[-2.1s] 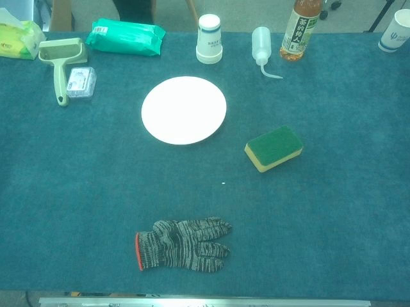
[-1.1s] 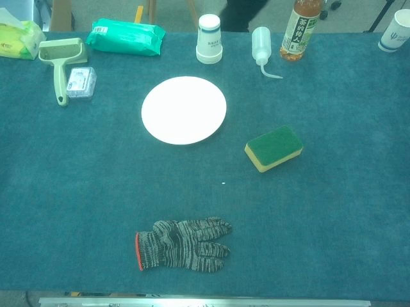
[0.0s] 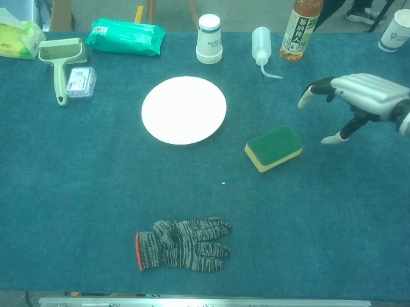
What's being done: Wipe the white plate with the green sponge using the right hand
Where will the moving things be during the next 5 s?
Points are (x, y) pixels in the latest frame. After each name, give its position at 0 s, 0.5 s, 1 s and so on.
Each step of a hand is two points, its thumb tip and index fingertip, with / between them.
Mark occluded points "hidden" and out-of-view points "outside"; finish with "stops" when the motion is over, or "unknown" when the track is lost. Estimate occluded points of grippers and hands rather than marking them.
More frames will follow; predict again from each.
green and yellow sponge: (274, 148) (274, 148) (274, 148) (272, 148) (268, 125) (249, 102) (222, 93) (203, 92) (196, 100) (198, 99) (199, 91)
five-fingered robot hand: (322, 141)/(300, 107) (307, 153)/(280, 124) (293, 158)/(264, 130) (291, 157)/(266, 132) (286, 135)/(266, 109) (266, 112)/(248, 86) (238, 102)/(220, 78) (219, 97)/(200, 77) (213, 105)/(193, 85) (216, 104)/(195, 85) (215, 93)/(196, 76)

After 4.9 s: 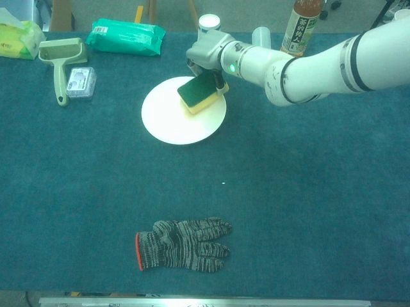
green and yellow sponge: (202, 91) (187, 90) (193, 100) (205, 94) (195, 93) (195, 101) (202, 99) (205, 91) (217, 86) (260, 97) (297, 122)
five-fingered robot hand: (218, 93)/(199, 77) (204, 93)/(183, 74) (210, 104)/(190, 84) (222, 97)/(201, 79) (212, 96)/(191, 78) (213, 105)/(191, 86) (220, 102)/(199, 84) (222, 94)/(201, 75) (234, 91)/(213, 70) (280, 105)/(257, 80) (317, 132)/(295, 106)

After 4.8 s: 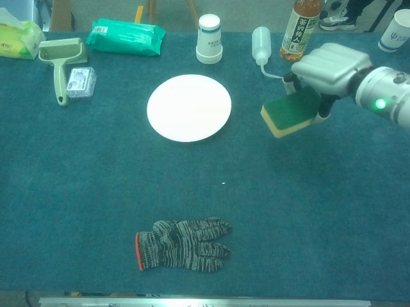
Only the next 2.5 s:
green and yellow sponge: (293, 111) (304, 139) (297, 146) stops
five-fingered robot hand: (313, 122)/(291, 94) (323, 148)/(302, 123) (315, 158)/(277, 120) (327, 151)/(284, 95) outside outside

